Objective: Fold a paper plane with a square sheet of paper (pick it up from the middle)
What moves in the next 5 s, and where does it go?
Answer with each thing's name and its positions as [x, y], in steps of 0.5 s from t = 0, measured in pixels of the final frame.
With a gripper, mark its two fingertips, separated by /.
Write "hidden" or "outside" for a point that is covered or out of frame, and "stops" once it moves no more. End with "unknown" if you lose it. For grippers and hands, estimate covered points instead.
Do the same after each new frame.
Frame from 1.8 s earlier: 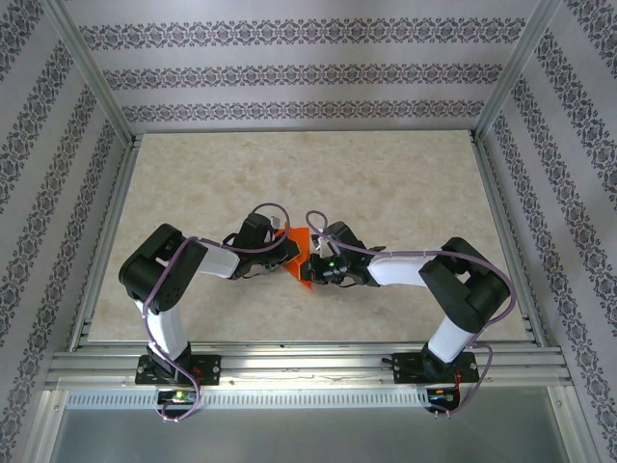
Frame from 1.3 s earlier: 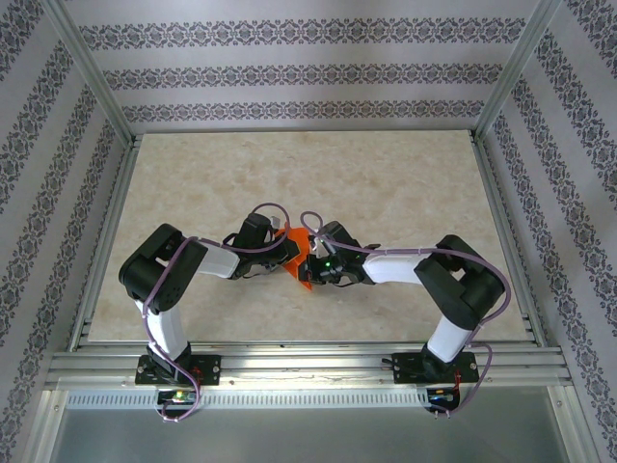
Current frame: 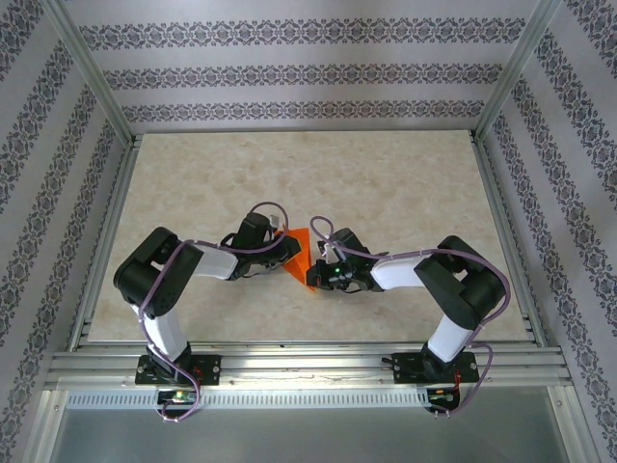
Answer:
robot's left gripper: [298, 251]/[301, 249] [302, 256]/[304, 255] [302, 266]/[304, 266] [306, 265]/[307, 264] [307, 264]/[308, 264] [307, 264]/[308, 264] [308, 264]/[308, 264] [308, 264]/[308, 264] [308, 263]/[308, 263] [307, 262]/[307, 262] [302, 262]/[304, 261]
robot's right gripper: [306, 281]/[306, 281] [309, 284]/[309, 284] [309, 284]/[310, 284] [309, 284]/[310, 284] [311, 284]/[311, 284] [308, 284]/[308, 284] [314, 291]/[314, 291] [319, 292]/[319, 292] [308, 278]/[308, 279] [308, 274]/[308, 274] [315, 277]/[315, 277]

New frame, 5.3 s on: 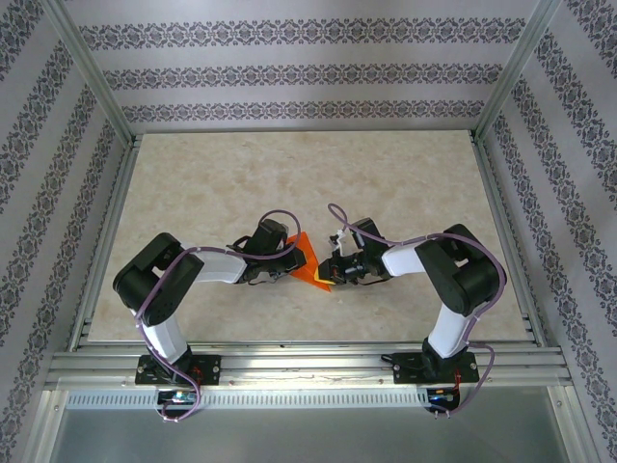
robot's left gripper: [302, 263]/[304, 261] [302, 263]/[304, 262] [303, 262]/[304, 262] [308, 258]/[310, 257] [291, 249]/[293, 248] [274, 235]/[276, 234] [294, 231]/[296, 231] [296, 252]/[298, 251] stops
robot's right gripper: [315, 279]/[315, 279] [312, 272]/[312, 272] [311, 273]/[311, 273] [311, 273]/[311, 273] [311, 274]/[312, 274] [311, 275]/[311, 275] [311, 275]/[311, 275] [314, 275]/[314, 275] [309, 261]/[309, 261] [302, 269]/[302, 269] [311, 276]/[311, 276]

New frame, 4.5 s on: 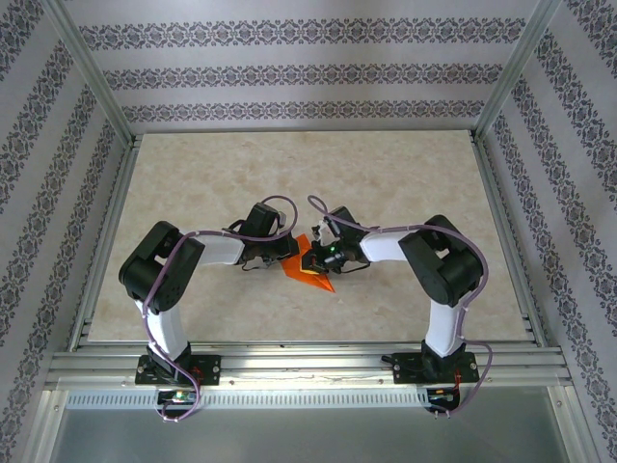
robot's left gripper: [296, 252]/[298, 251] [296, 253]/[297, 253] [296, 254]/[296, 253] [296, 253]/[296, 253] [296, 253]/[297, 253] [296, 252]/[298, 251] [298, 255]/[299, 255] [285, 247]/[287, 246] [271, 241]/[274, 240] [293, 240]/[295, 239] [292, 251]/[294, 251]
robot's right gripper: [302, 269]/[302, 269] [312, 276]/[312, 276] [327, 286]/[328, 286] [335, 288]/[335, 288] [316, 271]/[316, 271] [317, 278]/[317, 278] [317, 278]/[317, 278] [317, 277]/[318, 277] [317, 277]/[318, 277] [318, 278]/[318, 278] [306, 267]/[306, 267]

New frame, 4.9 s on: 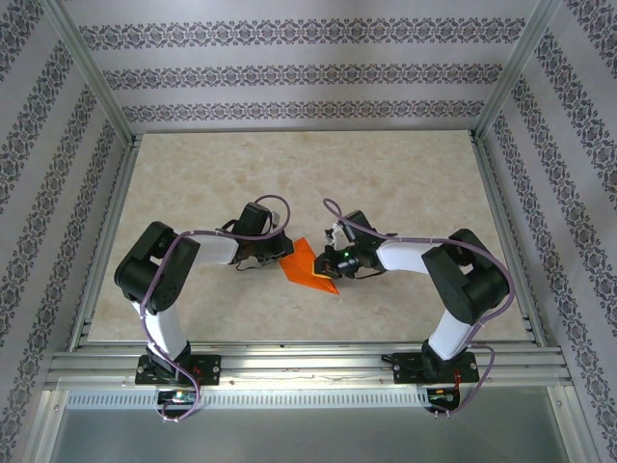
orange folded paper: [304, 264] [306, 264] [306, 264] [307, 264] [307, 264] [307, 264] [307, 264] [307, 264] [307, 264] [305, 263] [312, 248]
robot's left gripper: [292, 252]/[293, 251] [293, 251]/[294, 250] [293, 251]/[294, 250] [293, 251]/[294, 250] [293, 251]/[294, 250] [293, 251]/[294, 250] [292, 251]/[293, 250] [292, 250]/[293, 250] [292, 250]/[293, 250] [289, 249]/[292, 247] [273, 219]/[291, 212]
robot's right gripper: [313, 273]/[313, 273] [307, 272]/[307, 272] [336, 286]/[339, 288] [336, 287]/[341, 291] [338, 289]/[344, 293] [336, 289]/[343, 293] [338, 287]/[345, 292] [335, 287]/[341, 291] [331, 281]/[337, 285] [331, 278]/[333, 279] [335, 261]/[335, 261]

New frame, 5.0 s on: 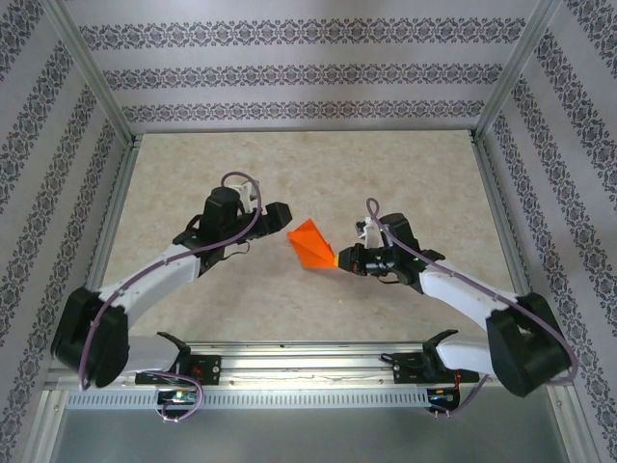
orange folded paper: [312, 248] [326, 210] [341, 205] [332, 246] [327, 255] [324, 262] [321, 261] stops
robot's left gripper: [274, 219]/[291, 213] [239, 227]/[268, 226] [225, 232]/[254, 229] [221, 237]/[250, 231] [246, 239]/[262, 235] [269, 249]/[274, 247] [299, 247]/[300, 247] [307, 252]/[308, 252] stops
robot's right gripper: [335, 262]/[335, 262] [351, 237]/[352, 237] [365, 234]/[365, 233] [339, 274]/[339, 274] [321, 273]/[326, 272] [323, 280]/[325, 280] [316, 282]/[318, 283] [309, 281]/[310, 282] [329, 255]/[333, 258] [334, 264]/[338, 268] [330, 266]/[334, 270]

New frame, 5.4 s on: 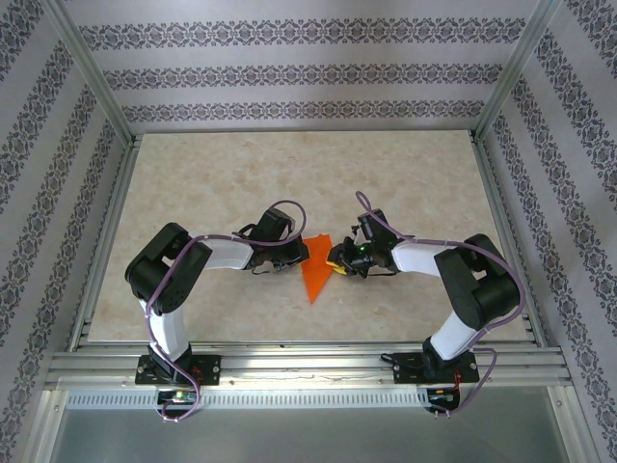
orange folded paper: [317, 263] [318, 264] [319, 265] [320, 265] [321, 259] [322, 250] stops
robot's left gripper: [308, 257]/[308, 257] [310, 259]/[310, 258] [311, 258]/[312, 258] [311, 259]/[312, 258] [313, 249]/[321, 249] [316, 274]/[329, 283] [310, 270]/[323, 279] [308, 271]/[318, 279] [309, 271]/[315, 276] stops
robot's right gripper: [327, 261]/[331, 265] [323, 249]/[327, 252] [324, 250]/[326, 252] [329, 260]/[329, 260] [333, 257]/[333, 257] [331, 248]/[331, 248] stops

